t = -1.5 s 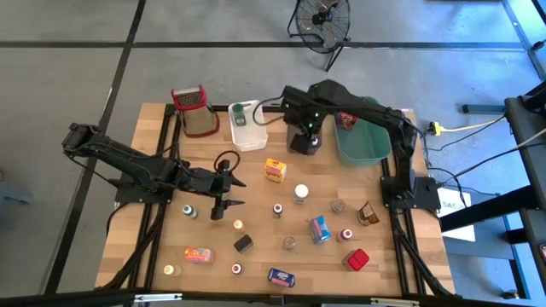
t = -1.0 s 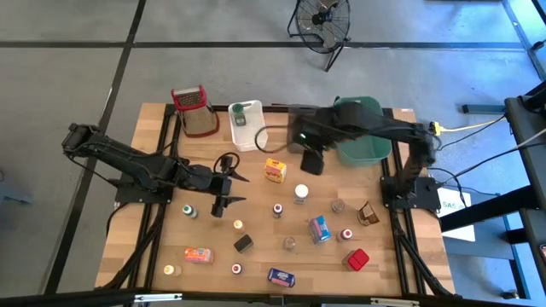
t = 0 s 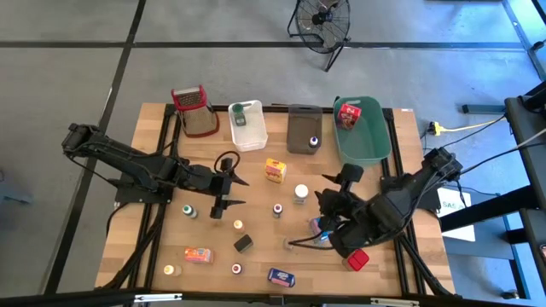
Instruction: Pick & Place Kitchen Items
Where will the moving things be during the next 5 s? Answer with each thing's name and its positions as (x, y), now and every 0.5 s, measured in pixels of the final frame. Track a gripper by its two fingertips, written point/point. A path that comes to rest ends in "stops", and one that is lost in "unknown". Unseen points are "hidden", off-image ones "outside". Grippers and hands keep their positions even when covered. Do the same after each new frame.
robot's left gripper: (249, 186)/(246, 202) (251, 203)/(245, 219) (257, 227)/(249, 242) (261, 242)/(253, 258) (274, 258)/(266, 274) (273, 257)/(267, 275) (270, 262)/(263, 279) (272, 258)/(263, 281) stops
robot's right gripper: (316, 191)/(323, 175) (314, 190)/(321, 175) (309, 197)/(316, 181) (308, 221)/(314, 203) (310, 235)/(315, 217) (313, 245)/(317, 227) stops

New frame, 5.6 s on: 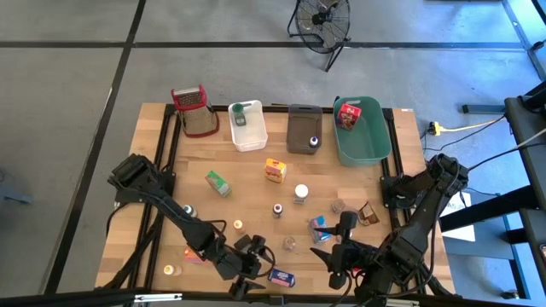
dark blue carton: (282, 278) (282, 278) (282, 278) (282, 278) (282, 278) (282, 278) (282, 278) (282, 278) (282, 275) (280, 268) (274, 259)
robot's left gripper: (275, 265)/(266, 287) (279, 261)/(271, 283) (279, 262)/(271, 284) (278, 264)/(269, 286) (280, 269)/(271, 290) (282, 265)/(274, 286) (284, 266)/(276, 287) (283, 267)/(276, 285) (282, 271)/(278, 281) (281, 266)/(278, 274) (271, 248)/(270, 256)
robot's right gripper: (311, 247)/(314, 228) (309, 244)/(313, 225) (309, 243)/(313, 225) (309, 243)/(313, 225) (309, 243)/(313, 225) (309, 244)/(312, 225) (309, 243)/(313, 225) (309, 244)/(313, 225) (309, 245)/(312, 227) (307, 245)/(309, 227) (303, 254)/(303, 235)

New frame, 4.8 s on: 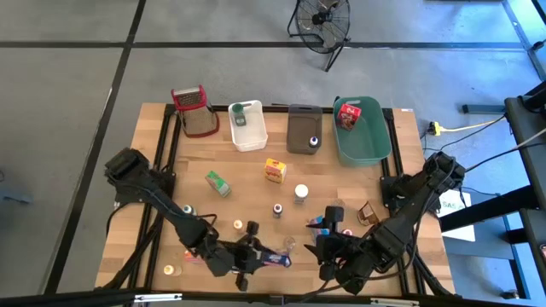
dark blue carton: (276, 260) (272, 256) (271, 254) (273, 251) (276, 248) (277, 248) (276, 250) (277, 251) (278, 252) (280, 251) (293, 236)
robot's left gripper: (275, 254)/(274, 262) (270, 249)/(269, 257) (273, 248)/(273, 256) (275, 245)/(275, 253) (278, 242)/(278, 250) (278, 244)/(278, 252) (278, 245)/(277, 254) (278, 246)/(277, 258) (279, 246)/(276, 264) (278, 240)/(277, 257) (269, 249)/(268, 267)
robot's right gripper: (305, 244)/(307, 226) (300, 263)/(298, 244) (287, 259)/(286, 239) (283, 261)/(281, 241) (279, 258)/(277, 239) (279, 258)/(278, 244) (279, 255)/(278, 245) (279, 255)/(278, 245) (279, 255)/(278, 245) (281, 256)/(279, 246) (294, 244)/(294, 234)

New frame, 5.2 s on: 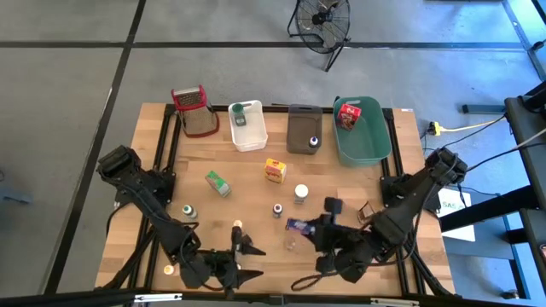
dark blue carton: (301, 227) (326, 188) (351, 149) (372, 125) (367, 118) (352, 119) (350, 120) (350, 122) (349, 125) stops
robot's right gripper: (302, 231)/(303, 221) (325, 195)/(329, 186) (349, 154)/(355, 147) (374, 124)/(381, 121) (364, 118)/(371, 115) (353, 121)/(358, 117) (348, 122)/(354, 118) (346, 123)/(352, 119) (342, 124)/(347, 120) stops

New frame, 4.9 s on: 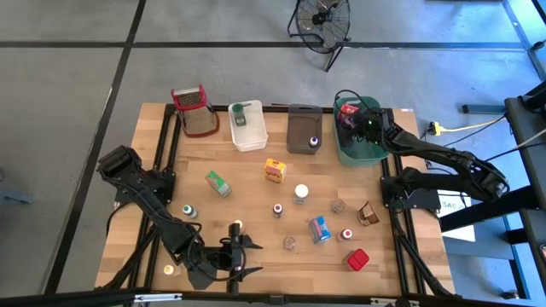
robot's left gripper: (263, 249)/(263, 267) (263, 249)/(263, 267) (262, 249)/(262, 267) (263, 247)/(262, 265) (267, 248)/(265, 265) (272, 250)/(268, 267) (270, 229)/(268, 246) (271, 202)/(272, 217) (275, 203)/(276, 217) (278, 201)/(280, 215) (279, 201)/(281, 214)
robot's right gripper: (341, 124)/(350, 118) (341, 116)/(350, 110) (338, 144)/(336, 128) (377, 221)/(365, 212) (380, 243)/(368, 234) (374, 252)/(360, 243) (383, 270)/(370, 260) (376, 272)/(363, 261) (371, 269)/(357, 257) stops

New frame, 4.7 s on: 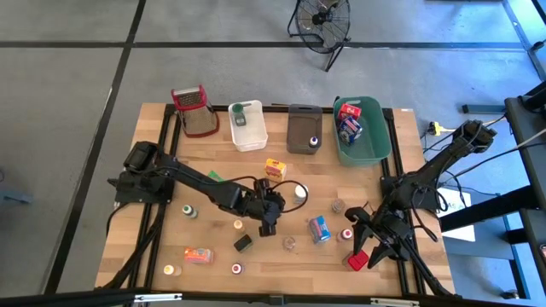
small dark bottle with white cap: hidden hidden hidden hidden hidden (291, 129) (296, 112) (298, 105) (296, 107) hidden hidden
robot's left gripper: (278, 201)/(280, 215) (279, 203)/(281, 213) (279, 206)/(280, 212) (281, 199)/(281, 206) (287, 152)/(289, 159) (291, 119)/(293, 126) (295, 106)/(297, 112) (299, 96)/(301, 101) (295, 99)/(298, 103) (293, 100)/(295, 105) (290, 102)/(292, 106)
robot's right gripper: (368, 268)/(355, 256) (368, 268)/(355, 256) (368, 268)/(354, 256) (367, 268)/(354, 256) (370, 268)/(356, 256) (366, 265)/(355, 253) (349, 252)/(339, 239) (344, 247)/(334, 234) (339, 242)/(330, 228) stops

